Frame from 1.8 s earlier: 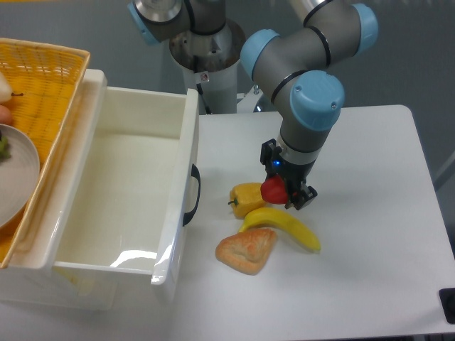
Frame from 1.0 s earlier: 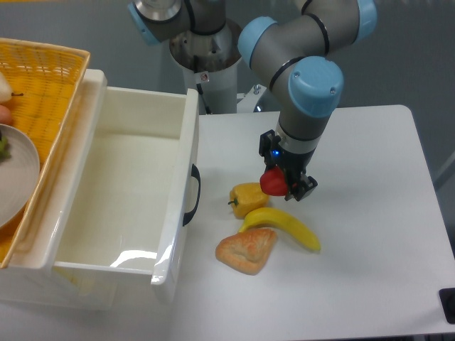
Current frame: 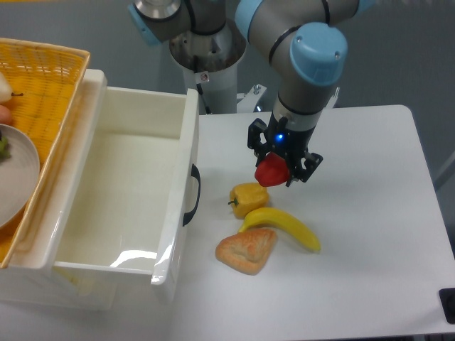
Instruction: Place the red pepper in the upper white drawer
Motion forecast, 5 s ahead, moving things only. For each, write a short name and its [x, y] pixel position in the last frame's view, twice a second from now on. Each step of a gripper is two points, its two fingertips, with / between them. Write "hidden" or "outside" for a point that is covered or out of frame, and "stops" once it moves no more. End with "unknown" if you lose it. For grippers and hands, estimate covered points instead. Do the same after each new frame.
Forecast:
red bell pepper: [272, 170] [264, 164] [246, 159] [218, 156] [193, 153] [168, 152] [149, 152] [139, 152] [135, 153] [130, 154] [126, 155]
gripper: [281, 179]/[263, 168] [277, 176]/[256, 167] [258, 170]/[236, 161] [224, 169]/[202, 159] [203, 164]/[182, 152] [176, 167]/[155, 155] [159, 166]/[139, 153] [148, 165]/[129, 152] [145, 164]/[126, 151] [142, 165]/[123, 151] [136, 167]/[117, 152]

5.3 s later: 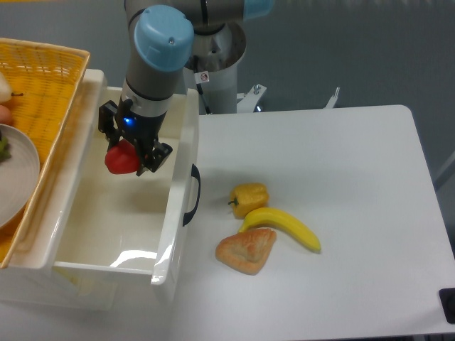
red bell pepper: [124, 158] [121, 159] [121, 160] [119, 160] [116, 160] [114, 161] [114, 163] [114, 163] [115, 165] [118, 170] [122, 179]
gripper: [133, 169]/[115, 154] [131, 170]/[113, 156] [132, 171]/[114, 157] [129, 171]/[111, 156] [128, 173]/[107, 155] [128, 174]/[104, 153] stops

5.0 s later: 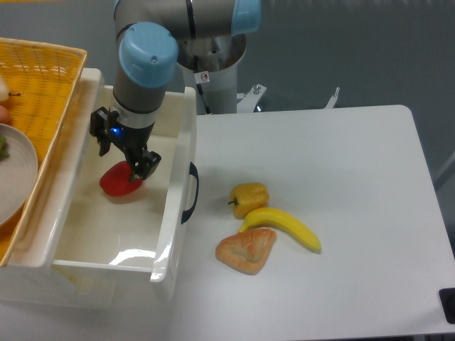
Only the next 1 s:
gripper: [131, 177]/[102, 152] [131, 174]/[110, 156] [146, 171]/[123, 153]

